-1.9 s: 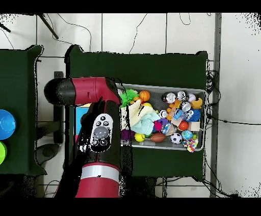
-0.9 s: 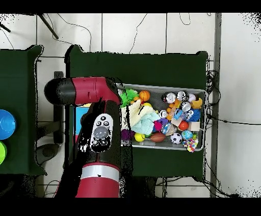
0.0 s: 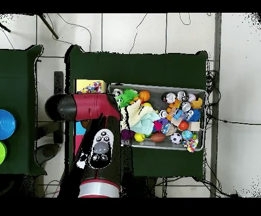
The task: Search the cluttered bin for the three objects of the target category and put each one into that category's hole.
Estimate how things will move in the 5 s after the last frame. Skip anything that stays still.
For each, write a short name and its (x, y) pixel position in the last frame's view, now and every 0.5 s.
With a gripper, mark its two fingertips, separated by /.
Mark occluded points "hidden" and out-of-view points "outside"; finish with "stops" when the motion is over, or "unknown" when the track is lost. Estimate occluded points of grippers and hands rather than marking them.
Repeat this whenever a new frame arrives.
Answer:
gripper: (93, 98)/(93, 98) (91, 103)/(91, 103) (90, 103)/(90, 103) (90, 103)/(90, 103) (88, 104)/(88, 104) (88, 107)/(88, 107) (85, 110)/(85, 110) (83, 112)/(83, 112) (79, 111)/(79, 111) (77, 111)/(77, 111) (77, 110)/(77, 110)

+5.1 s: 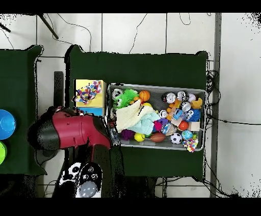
gripper: (79, 108)/(79, 108) (84, 105)/(84, 105) (89, 105)/(89, 105) (89, 106)/(89, 106) (81, 105)/(81, 105) (76, 103)/(76, 103) (78, 98)/(78, 98) (91, 94)/(91, 94) (91, 94)/(91, 94) (86, 95)/(86, 95) (85, 95)/(85, 95)

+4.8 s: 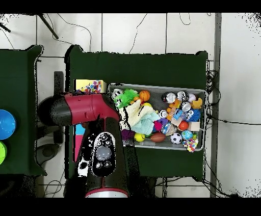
gripper: (86, 95)/(86, 95) (85, 95)/(85, 95) (87, 98)/(87, 98) (88, 94)/(88, 94) (90, 92)/(90, 92) (90, 90)/(90, 90) (91, 91)/(91, 91) (92, 93)/(92, 93) (92, 92)/(92, 92) (92, 93)/(92, 93) (88, 95)/(88, 95)

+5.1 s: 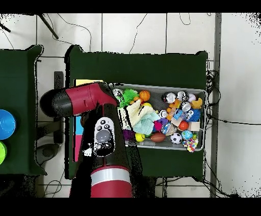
gripper: (88, 94)/(88, 94) (86, 92)/(86, 92) (86, 92)/(86, 92) (84, 95)/(84, 95) (81, 93)/(81, 93) (84, 94)/(84, 94) (87, 94)/(87, 94) (86, 92)/(86, 92) (84, 86)/(84, 86) (86, 81)/(86, 81) (92, 78)/(92, 78)

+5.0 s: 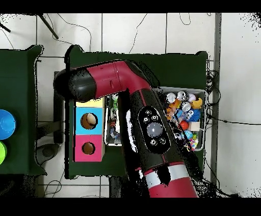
gripper: (92, 78)/(92, 78) (92, 80)/(92, 80) (92, 80)/(92, 80) (92, 80)/(92, 80) (91, 81)/(91, 81) (90, 85)/(90, 85) (92, 88)/(92, 88) stops

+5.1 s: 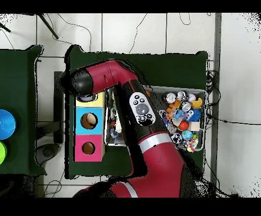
gripper: (92, 87)/(92, 87) (92, 88)/(92, 88) (92, 88)/(92, 88) (90, 95)/(90, 95) (90, 97)/(90, 97) (91, 96)/(91, 96) (91, 94)/(91, 94) stops

